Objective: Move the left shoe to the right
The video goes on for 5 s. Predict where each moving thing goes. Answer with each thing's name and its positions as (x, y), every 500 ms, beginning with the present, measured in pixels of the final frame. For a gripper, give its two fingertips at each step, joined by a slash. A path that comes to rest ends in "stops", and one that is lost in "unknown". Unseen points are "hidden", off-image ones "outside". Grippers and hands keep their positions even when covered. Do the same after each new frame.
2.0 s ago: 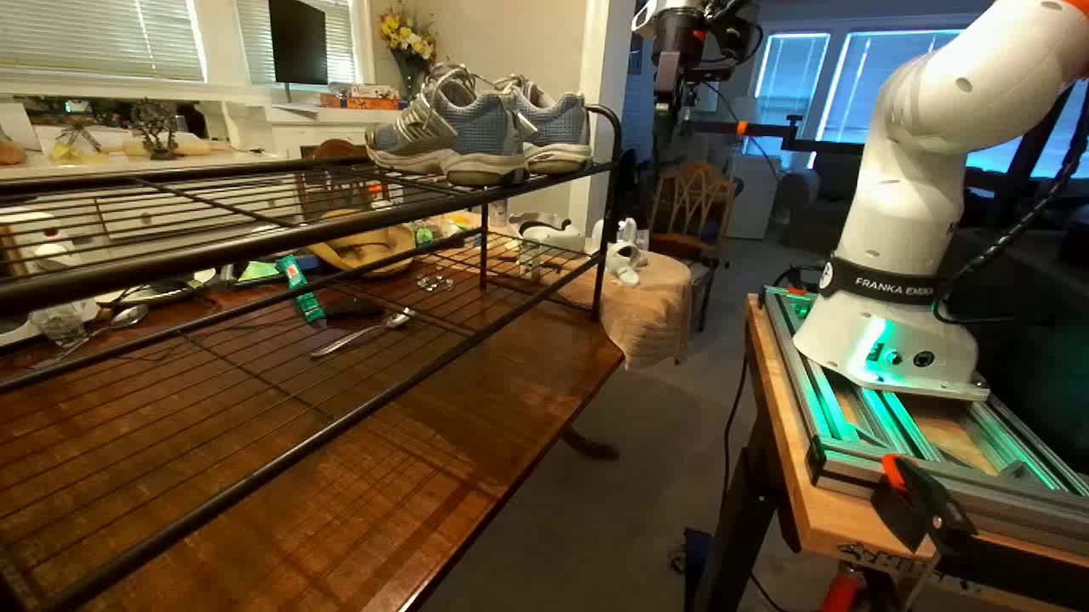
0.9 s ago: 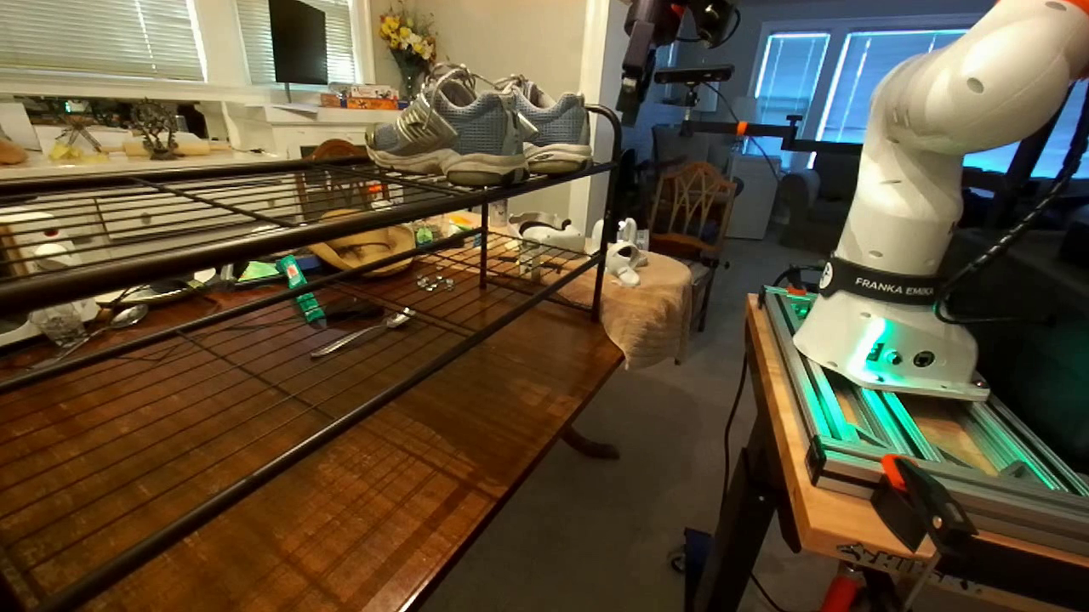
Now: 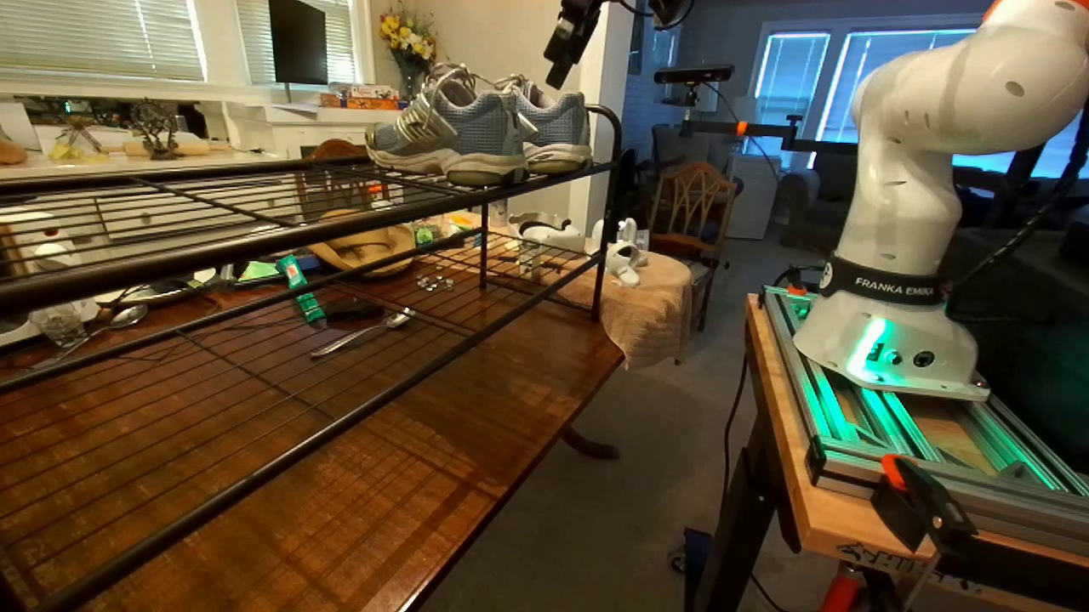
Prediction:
grey and blue sneaker: (449, 133) (449, 133) (449, 133) (449, 133) (449, 133) (449, 133) (449, 133) (446, 128) (436, 113) (413, 77) (400, 33)
gripper: (551, 87)/(552, 65) (539, 89)/(538, 68) (524, 80)/(522, 65) (502, 88)/(490, 78) (484, 84)/(465, 73) (481, 101)/(462, 94) (474, 121)/(463, 120) (468, 122)/(466, 122) (457, 100)/(455, 100) (435, 61)/(432, 60) (421, 5)/(418, 4)

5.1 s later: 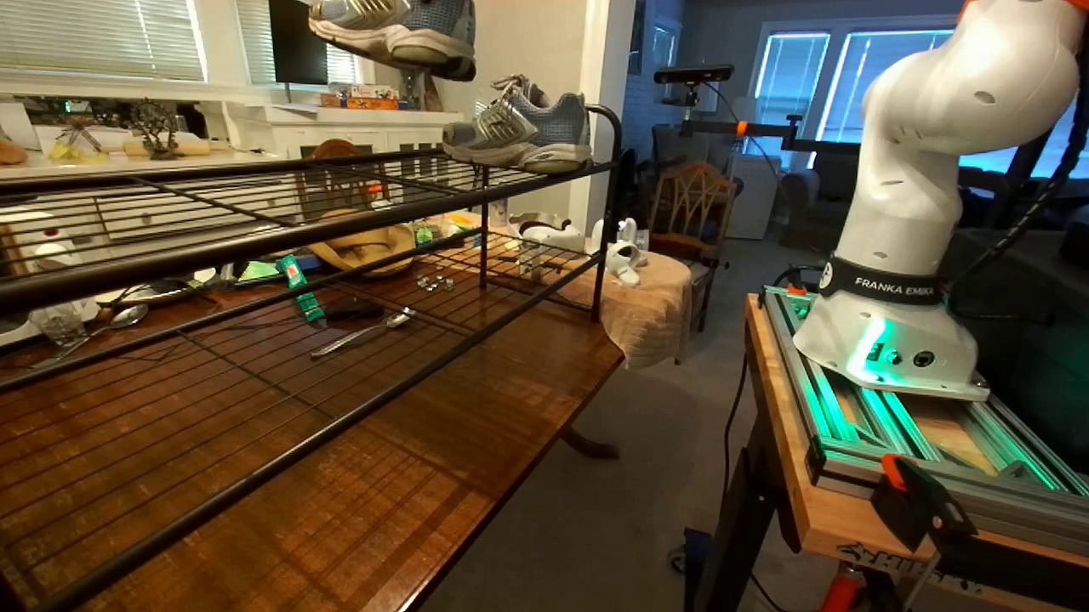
grey and blue sneaker: (398, 27) (422, 5) (456, 12) (492, 22) (522, 33) (539, 48) (552, 68) (556, 89) (553, 107) (549, 119) (547, 122)
gripper: outside outside outside outside (544, 8)/(543, 8) (566, 25)/(566, 24) (577, 53)/(577, 53) (584, 77)/(584, 77) (579, 90)/(579, 91) (566, 83)/(564, 85) (557, 32)/(546, 28)

